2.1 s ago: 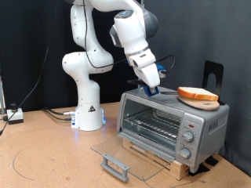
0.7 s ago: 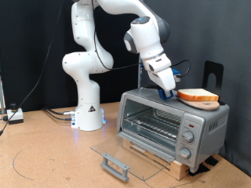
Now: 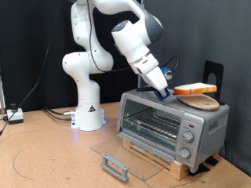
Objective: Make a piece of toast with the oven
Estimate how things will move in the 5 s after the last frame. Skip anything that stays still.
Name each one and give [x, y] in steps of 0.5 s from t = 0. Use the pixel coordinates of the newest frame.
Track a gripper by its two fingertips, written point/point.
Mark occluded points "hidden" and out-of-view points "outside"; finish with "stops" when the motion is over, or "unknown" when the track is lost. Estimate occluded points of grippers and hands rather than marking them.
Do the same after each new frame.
slice of bread: [195, 89] [187, 83] [175, 82] [154, 84] [129, 85] [109, 83] [104, 92] [100, 112] [107, 122] [118, 128] [129, 128]
black-handled fork with blue grip block: [162, 92] [155, 88] [143, 87] [121, 86] [96, 85] [76, 83] [71, 91] [68, 110] [75, 119] [86, 126] [98, 125]
gripper: [164, 95]/[161, 93] [156, 91]/[153, 88] [143, 90]/[140, 87] [120, 90]/[119, 86] [96, 90]/[96, 86] [73, 88]/[74, 84] [72, 93]/[72, 89] [67, 113]/[68, 108] [67, 129]/[68, 124] [81, 133]/[80, 128] [98, 129]/[96, 125]

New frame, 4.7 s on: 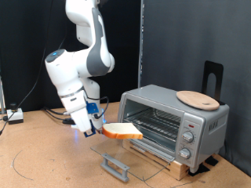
slice of bread: [122, 131] [133, 127] [138, 127] [139, 127] [139, 127] [140, 126] [143, 125] [149, 124] [154, 122] stops
black-handled fork with blue grip block: [90, 128] [102, 124] [109, 122] [109, 121] [102, 121] [106, 120] [112, 119] [117, 119] [122, 119] [117, 119] [108, 119]
gripper: [89, 133]/[87, 128] [102, 128]/[100, 123] [110, 126]/[107, 123] [110, 125]/[106, 122] [102, 125]/[99, 123] [104, 125]/[101, 122] [117, 122]/[113, 119] [129, 121]/[125, 118] [130, 121]/[126, 119] [114, 123]/[110, 120] [108, 123]/[105, 120]

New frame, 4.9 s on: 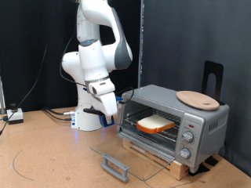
slice of bread: [155, 124] [155, 124] [160, 123] [162, 123] stops
black-handled fork with blue grip block: [108, 119] [108, 120] [114, 121] [110, 121] [103, 121] [99, 120] [108, 104] [118, 92] [128, 84] [140, 79] [149, 76]
gripper: [108, 123]/[105, 120] [107, 123]/[104, 120] [114, 125]/[111, 122] [121, 125]/[117, 121] [110, 124]/[107, 120] [99, 124]/[97, 120] [109, 106]/[106, 104] [121, 91]/[117, 90] [134, 84]/[129, 83] [144, 79]/[138, 77] [154, 77]/[148, 76]

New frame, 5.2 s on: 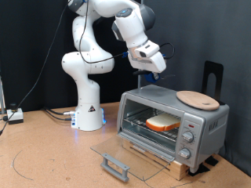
black-handled fork with blue grip block: [153, 76] [155, 83] [159, 87] stops
gripper: [155, 78]/[150, 77] [157, 86]/[152, 84] [164, 87]/[156, 85] [170, 72]/[158, 72] [164, 71]/[153, 71] [146, 71]/[135, 70] [127, 71]/[118, 70] [118, 74]/[110, 71] [108, 85]/[112, 74] [104, 88]/[111, 73] [97, 90]/[107, 73]

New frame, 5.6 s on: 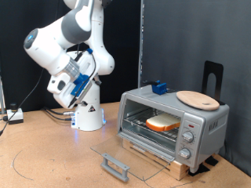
glass oven door with gray handle: [131, 157] [131, 157] [131, 157] [131, 157] [131, 157] [131, 157] [131, 157] [131, 157] [131, 155] [135, 147] [138, 139]
gripper: [86, 104]/[98, 86] [71, 113]/[84, 95] [75, 111]/[85, 92] [72, 134]/[84, 116] [73, 139]/[85, 121] [76, 152]/[88, 134] [80, 156]/[91, 138] [90, 155]/[100, 137] [97, 146]/[105, 128] [94, 132]/[100, 113] [103, 125]/[109, 106]

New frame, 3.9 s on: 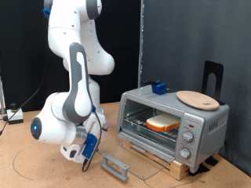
glass oven door with gray handle: [131, 157] [134, 149] [137, 140] [140, 132] [147, 126] [150, 123] stops
gripper: [97, 149]/[106, 132] [94, 134]/[100, 115] [101, 127]/[107, 108] [111, 117]/[116, 98] [117, 110]/[121, 92] [119, 108]/[124, 90] [106, 113]/[113, 95] [100, 112]/[106, 93] [92, 117]/[97, 97] [95, 125]/[101, 104] [106, 132]/[112, 110]

